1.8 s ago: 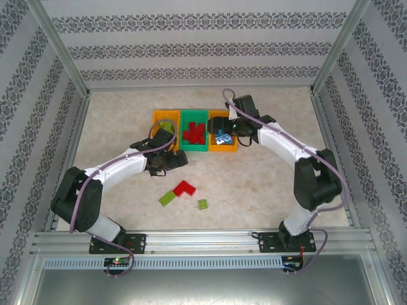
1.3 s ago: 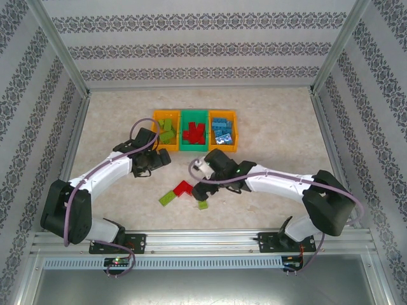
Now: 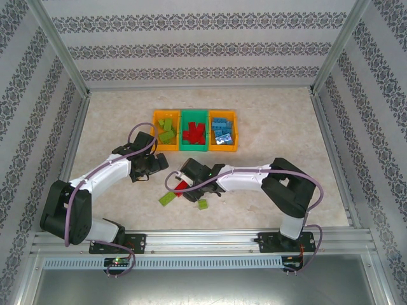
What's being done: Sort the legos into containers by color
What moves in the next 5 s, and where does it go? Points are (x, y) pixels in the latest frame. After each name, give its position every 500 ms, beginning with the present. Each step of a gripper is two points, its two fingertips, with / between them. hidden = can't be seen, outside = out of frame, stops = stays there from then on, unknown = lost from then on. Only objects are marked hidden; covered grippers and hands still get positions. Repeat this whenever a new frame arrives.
robot's left gripper: (142, 174)/(162, 166) (141, 175)/(162, 167) (141, 171)/(162, 164) (156, 173)/(178, 179) (170, 177)/(188, 187) (174, 180)/(189, 191) (177, 182)/(190, 191) (179, 184)/(189, 191) (182, 185)/(187, 189) (191, 154)/(197, 157) (193, 127)/(200, 127)
robot's right gripper: (189, 194)/(196, 184) (194, 186)/(199, 181) (196, 142)/(201, 141) (193, 125)/(200, 127) (192, 125)/(206, 128) (217, 123)/(233, 129) (256, 140)/(274, 150) (260, 145)/(278, 156) (260, 146)/(278, 157) (255, 154)/(274, 162) (242, 163)/(262, 168)

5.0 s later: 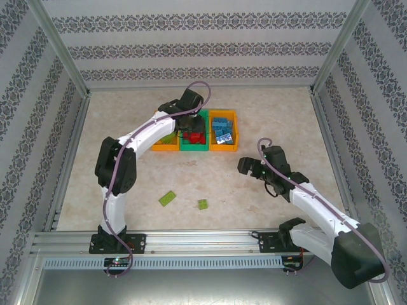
small red lego brick: (194, 137) (194, 137) (194, 137) (194, 137) (194, 137) (193, 137) (198, 134) (218, 153) (219, 156) stops
long red lego brick: hidden hidden (198, 132) (198, 132) (198, 132) (197, 132) (200, 128) (221, 147) hidden hidden hidden
orange bin with green legos: (165, 130) (165, 130) (165, 130) (165, 130) (165, 130) (165, 130) (169, 130) (188, 146) (189, 149) stops
green bin with red legos: (194, 130) (194, 130) (194, 130) (194, 130) (194, 130) (193, 130) (197, 127) (218, 146) (219, 148) stops
orange bin with blue legos: (223, 130) (223, 130) (223, 130) (223, 130) (223, 130) (222, 130) (225, 125) (248, 146) stops
robot's left gripper: (193, 127)/(200, 127) (186, 126)/(203, 124) (167, 131)/(190, 128) (149, 137)/(171, 133) (131, 135)/(152, 129) (149, 134)/(154, 134) (156, 136)/(158, 135) (174, 150)/(177, 150) (163, 161)/(176, 159) (147, 182)/(166, 181) (156, 193)/(173, 197)
robot's right gripper: (242, 163)/(262, 168) (221, 182)/(242, 179) (198, 201)/(216, 193) (197, 208)/(213, 201) (202, 206)/(212, 202) (204, 201)/(210, 199) (217, 185)/(224, 184) (221, 169)/(228, 169) (199, 152)/(205, 151) (187, 149)/(198, 147) (188, 141)/(204, 139)

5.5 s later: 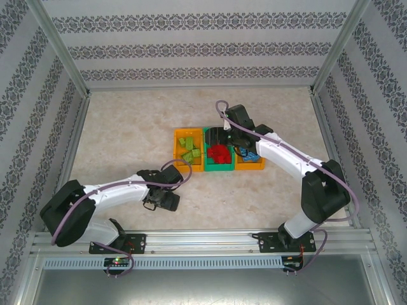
robot's left gripper: (155, 199)/(172, 205) (163, 198)/(174, 203) (167, 192)/(173, 195) (181, 146)/(188, 147) (177, 140)/(196, 141) (161, 138)/(184, 140) (114, 140)/(139, 138) (109, 154)/(131, 151) (113, 145)/(135, 143) (120, 145)/(142, 145) (121, 145)/(142, 145)
robot's right gripper: (208, 138)/(224, 138) (219, 139)/(235, 140) (244, 142)/(261, 146) (249, 144)/(267, 148) (252, 145)/(269, 150) (266, 145)/(289, 147) (269, 139)/(291, 142) (267, 137)/(289, 139) stops

